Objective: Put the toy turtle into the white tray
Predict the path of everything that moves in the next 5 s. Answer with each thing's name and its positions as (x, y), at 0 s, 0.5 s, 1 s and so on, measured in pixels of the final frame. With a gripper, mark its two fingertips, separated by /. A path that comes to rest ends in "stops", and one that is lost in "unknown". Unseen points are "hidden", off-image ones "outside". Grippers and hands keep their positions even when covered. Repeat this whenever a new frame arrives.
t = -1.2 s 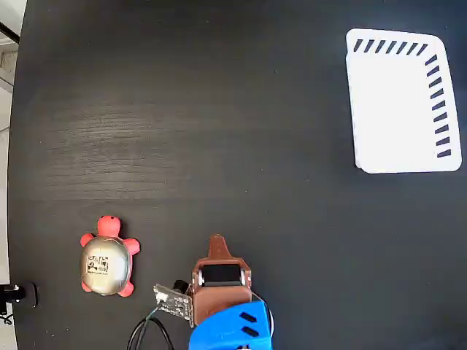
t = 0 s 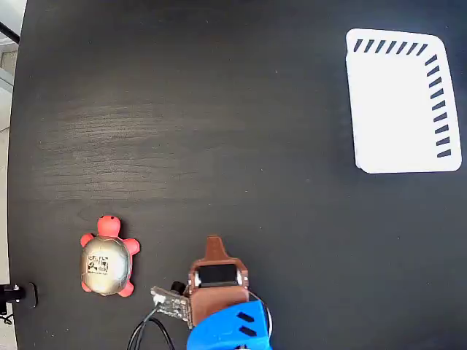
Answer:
red toy turtle with gold shell: (108, 259) (108, 259) (108, 259) (108, 259) (108, 259) (108, 259) (108, 259) (110, 259) (114, 253) (130, 228) (177, 182)
brown gripper on blue arm: (213, 236)/(215, 239) (173, 249)/(176, 253) (115, 268)/(121, 273) (82, 265)/(135, 277) (54, 263)/(147, 281) (60, 264)/(145, 277) (68, 265)/(144, 274) (80, 261)/(143, 270) (87, 251)/(138, 266) (104, 219)/(151, 246) (158, 162)/(186, 206)

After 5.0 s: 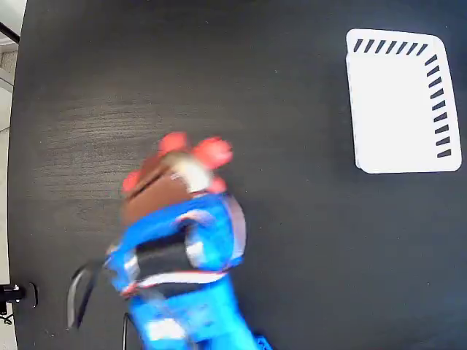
red toy turtle with gold shell: (177, 182) (269, 123) (375, 103) (416, 100) (411, 103) (405, 107) (401, 110) (398, 111) (395, 112) stops
brown gripper on blue arm: (158, 162)/(186, 206) (264, 93)/(267, 148) (385, 82)/(355, 131) (433, 85)/(388, 127) (431, 88)/(387, 126) (432, 90)/(385, 129) (432, 89)/(379, 132) (416, 85)/(363, 133) (401, 81)/(347, 135) (277, 117)/(253, 144) (205, 171)/(206, 176)

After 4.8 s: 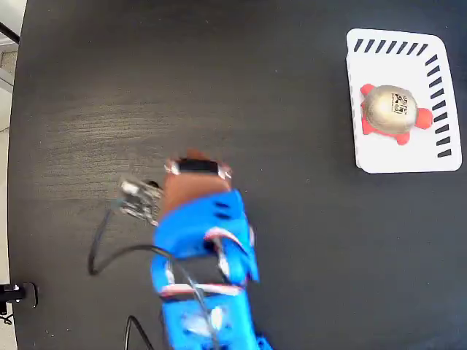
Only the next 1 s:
brown gripper on blue arm: (194, 150)/(196, 157) (219, 200)/(220, 204) (215, 223)/(217, 227)

